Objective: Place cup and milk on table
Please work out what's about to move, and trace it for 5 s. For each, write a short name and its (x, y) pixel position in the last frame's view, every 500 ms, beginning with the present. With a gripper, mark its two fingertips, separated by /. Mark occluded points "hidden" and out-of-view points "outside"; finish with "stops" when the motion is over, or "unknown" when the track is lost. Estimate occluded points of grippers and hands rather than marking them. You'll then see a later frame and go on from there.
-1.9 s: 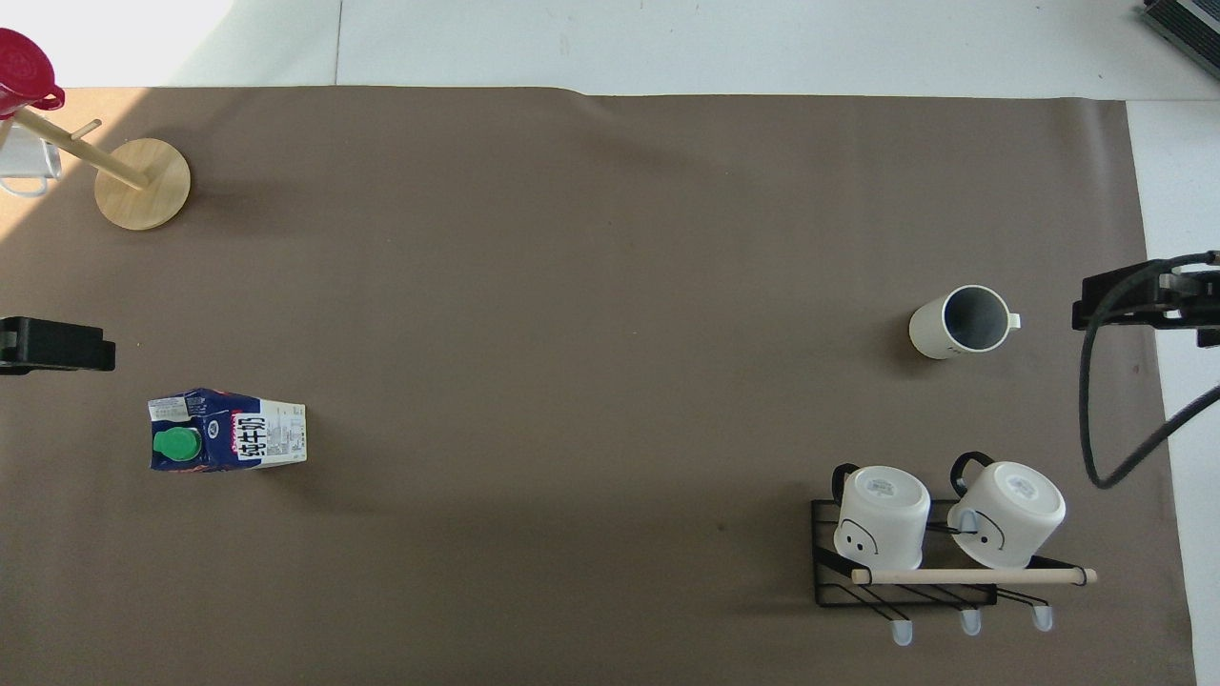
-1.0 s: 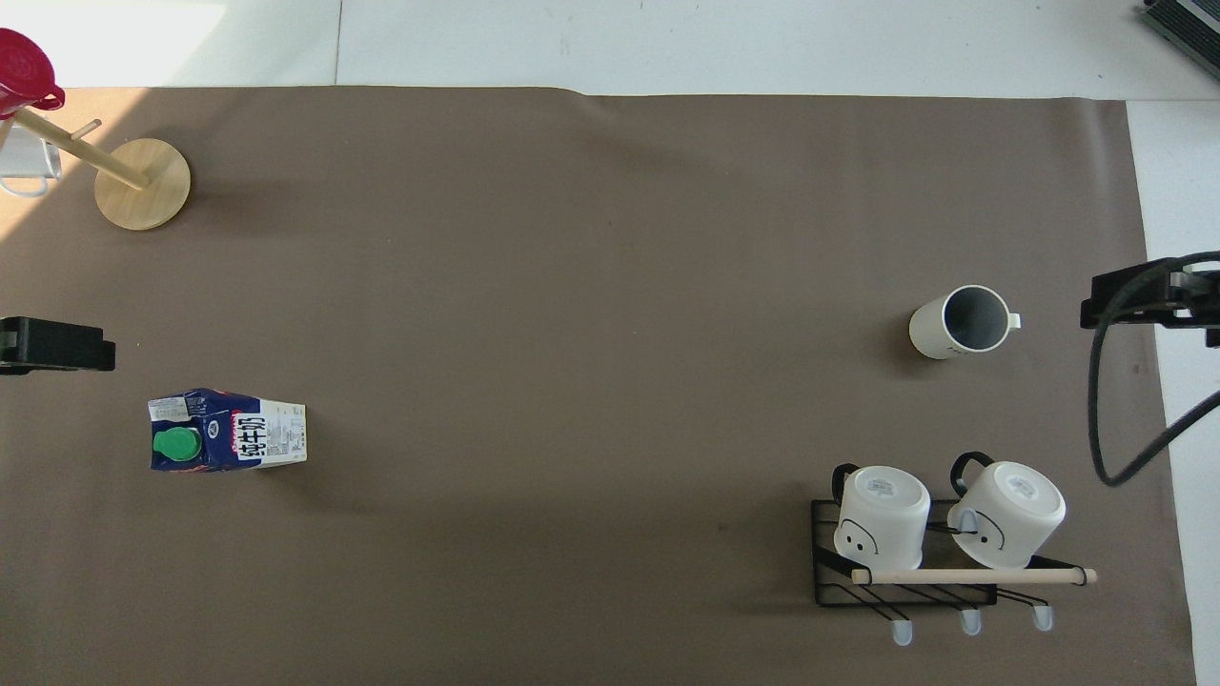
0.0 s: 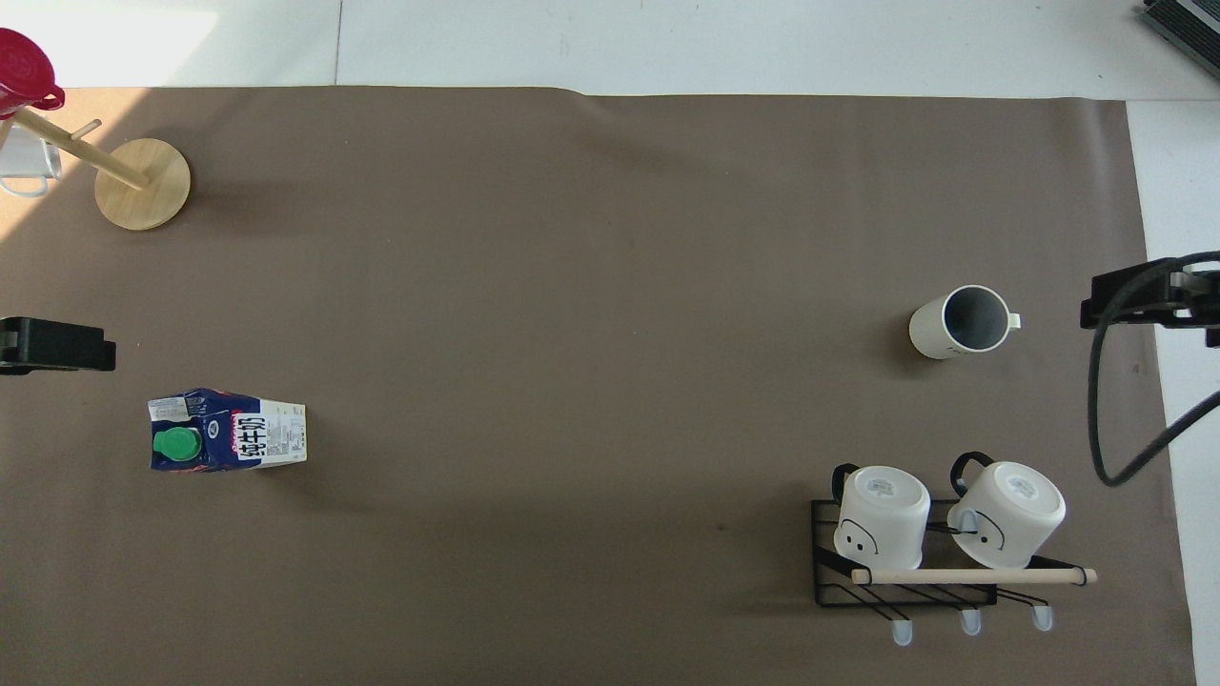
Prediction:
left gripper: (114, 349)/(114, 364) (108, 352)/(108, 368) (75, 351)/(75, 366) (60, 360)/(60, 375) (69, 378)/(69, 393) (74, 392)/(74, 407) stops
right gripper: (1081, 307)/(1081, 324) (1081, 307)/(1081, 324) (1081, 307)/(1081, 324) (1081, 307)/(1081, 324) (1081, 307)/(1081, 324) (1082, 307)/(1082, 324) (1085, 300)/(1085, 317) (1062, 275)/(1062, 292) (1014, 252)/(1014, 269) (957, 259)/(957, 277) (926, 282)/(928, 301)

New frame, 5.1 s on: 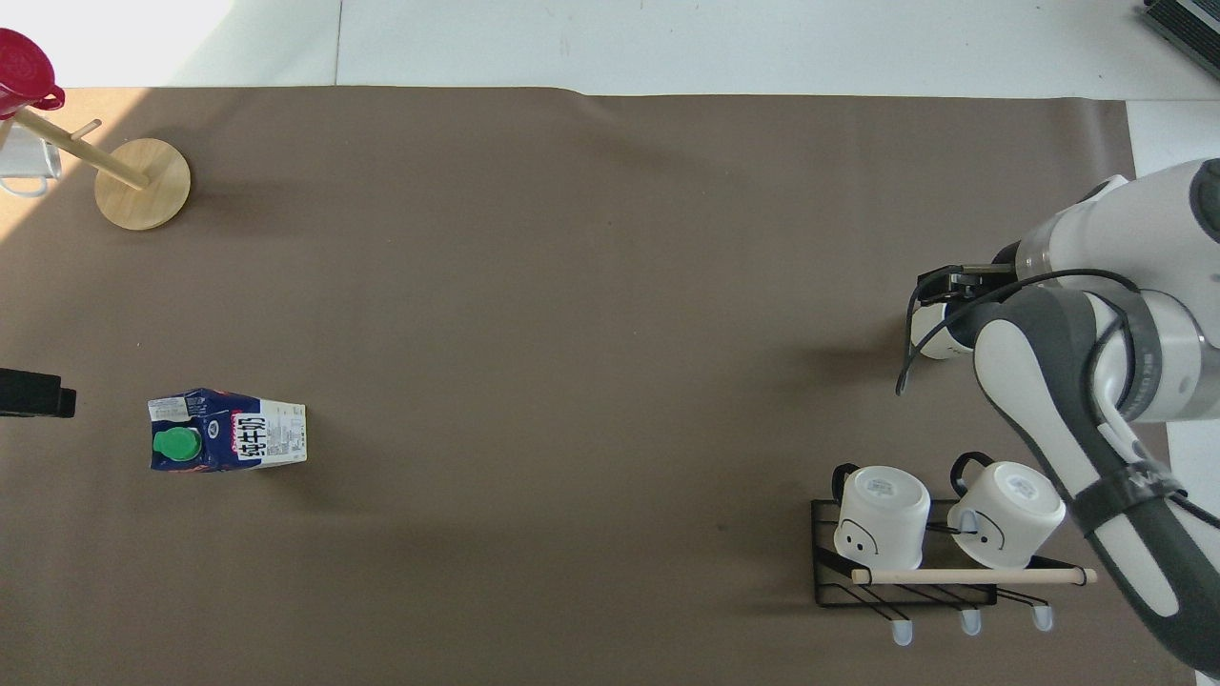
white cup with dark inside: (963, 322) (963, 322) (963, 318) (935, 305) (838, 310) (762, 332) hidden hidden hidden (595, 412) (595, 412)
left gripper: (74, 396)/(74, 412) (74, 396)/(74, 412) (74, 396)/(74, 412) (74, 396)/(74, 412) (74, 396)/(74, 412) (74, 396)/(74, 412) (77, 396)/(77, 412) (92, 399)/(92, 414) (131, 416)/(129, 432) (219, 441)/(219, 458) (248, 428)/(248, 448)
right gripper: (921, 288)/(923, 307) (929, 297)/(930, 316) (935, 299)/(937, 309) (907, 286)/(909, 295) (809, 291)/(811, 300) (696, 328)/(698, 336) (607, 363)/(611, 370) (574, 385)/(578, 394) (577, 362)/(582, 377) (645, 269)/(639, 285) (879, 248)/(877, 267)

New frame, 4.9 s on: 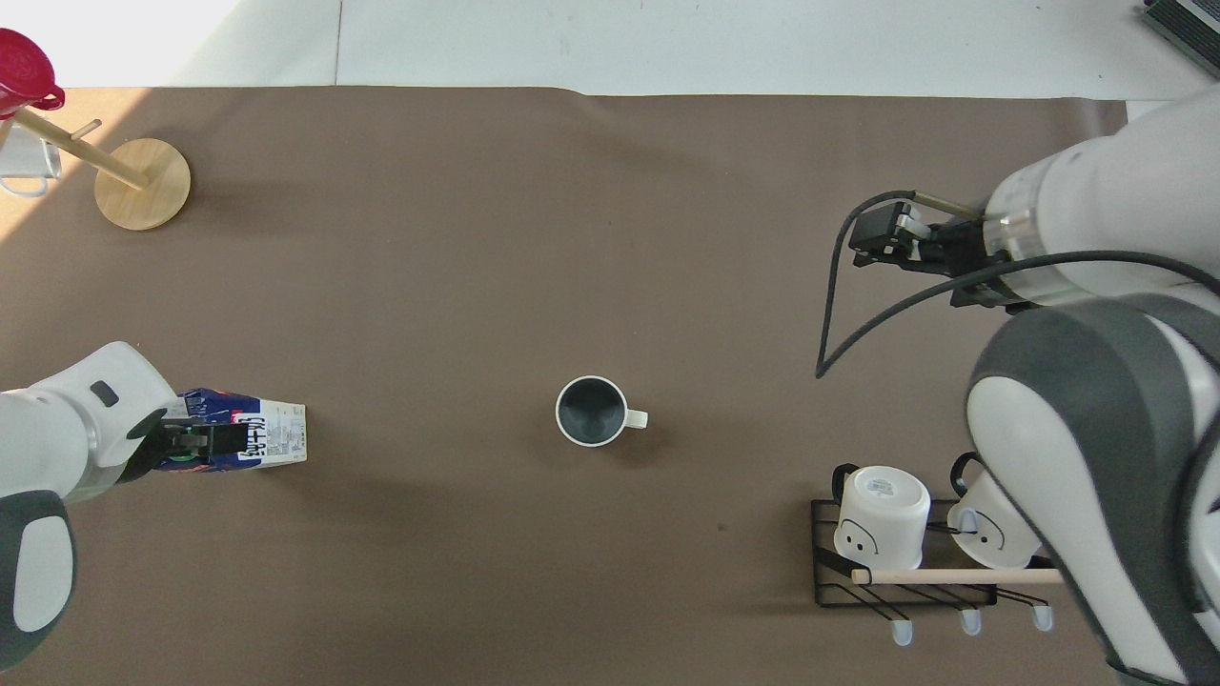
blue milk carton with green cap: (227, 431) (227, 431) (219, 428) (257, 419) (374, 406) (449, 412) (469, 418) stops
left gripper: (248, 429)/(248, 448) (249, 427)/(249, 446) (225, 424)/(225, 440) (260, 413)/(261, 428) (385, 396)/(386, 411) (471, 395)/(472, 410) (493, 396)/(495, 412) (498, 397)/(500, 413) (510, 398)/(512, 416) (485, 388)/(485, 407) (329, 361)/(328, 386)
right gripper: (856, 242)/(854, 261) (1029, 285)/(1029, 304) (1065, 317)/(1065, 334) (1079, 326)/(1079, 343) stops

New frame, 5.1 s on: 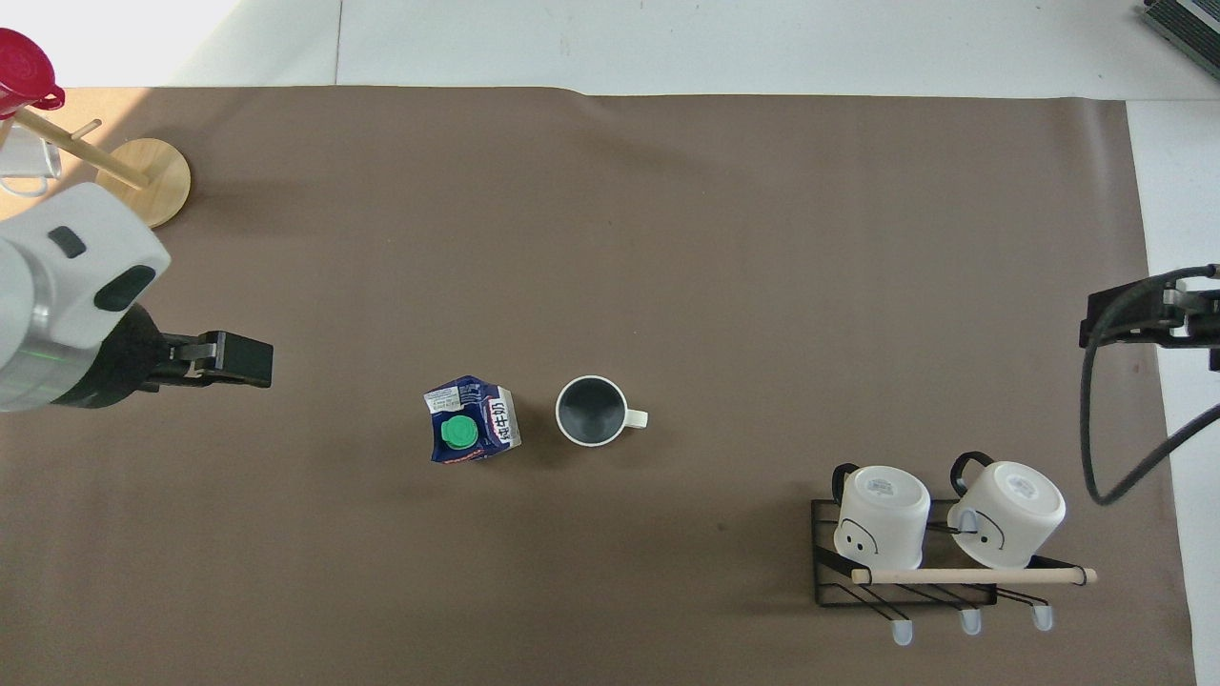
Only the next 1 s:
left gripper: (271, 353)/(269, 379) (196, 366)/(196, 385) (200, 366)/(200, 385)

